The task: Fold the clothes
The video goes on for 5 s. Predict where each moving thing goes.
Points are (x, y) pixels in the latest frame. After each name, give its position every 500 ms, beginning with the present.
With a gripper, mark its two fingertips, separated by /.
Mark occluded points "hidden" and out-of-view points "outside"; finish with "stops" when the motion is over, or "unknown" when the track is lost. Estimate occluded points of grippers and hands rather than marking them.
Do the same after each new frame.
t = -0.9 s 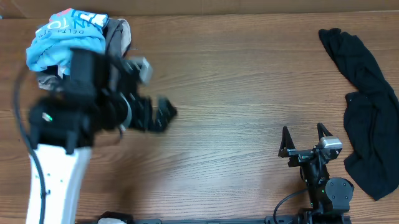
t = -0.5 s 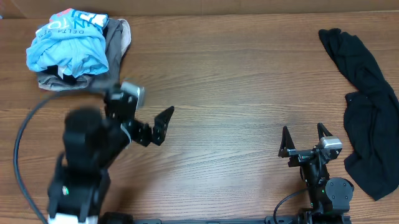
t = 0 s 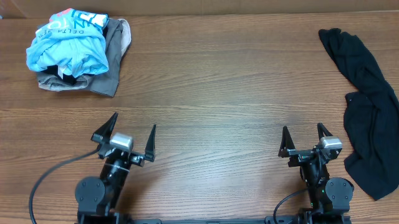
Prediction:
robot's left gripper: (117, 115)/(153, 125) (111, 125)/(146, 132) (109, 130)/(143, 134) stops

